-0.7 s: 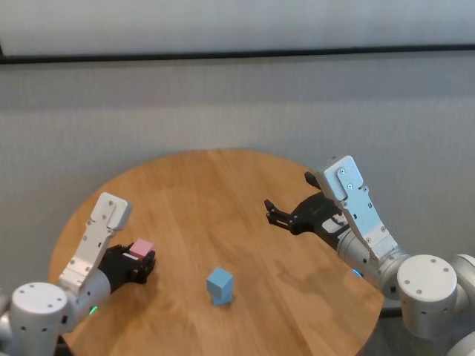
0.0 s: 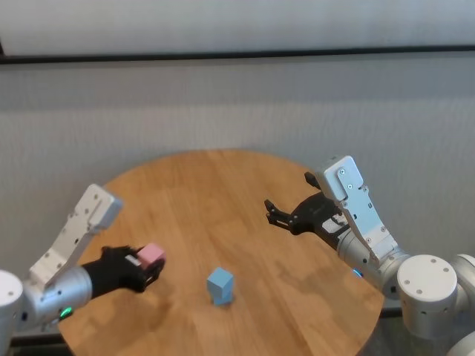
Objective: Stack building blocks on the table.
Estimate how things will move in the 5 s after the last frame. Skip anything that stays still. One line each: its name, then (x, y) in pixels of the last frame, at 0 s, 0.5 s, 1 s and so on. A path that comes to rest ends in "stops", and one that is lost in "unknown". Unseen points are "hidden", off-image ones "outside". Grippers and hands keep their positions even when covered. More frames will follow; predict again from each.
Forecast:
pink block: (151, 257) (173, 259) (196, 261) (214, 263) (217, 267) stops
robot's left gripper: (157, 259) (204, 256) (213, 261) (220, 269) (221, 272) (224, 270) (221, 269) stops

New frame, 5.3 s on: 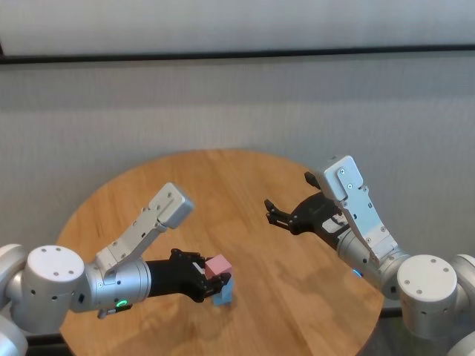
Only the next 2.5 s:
robot's left gripper: (221, 272) (222, 273) (222, 273) (222, 272) (223, 267) (211, 238)

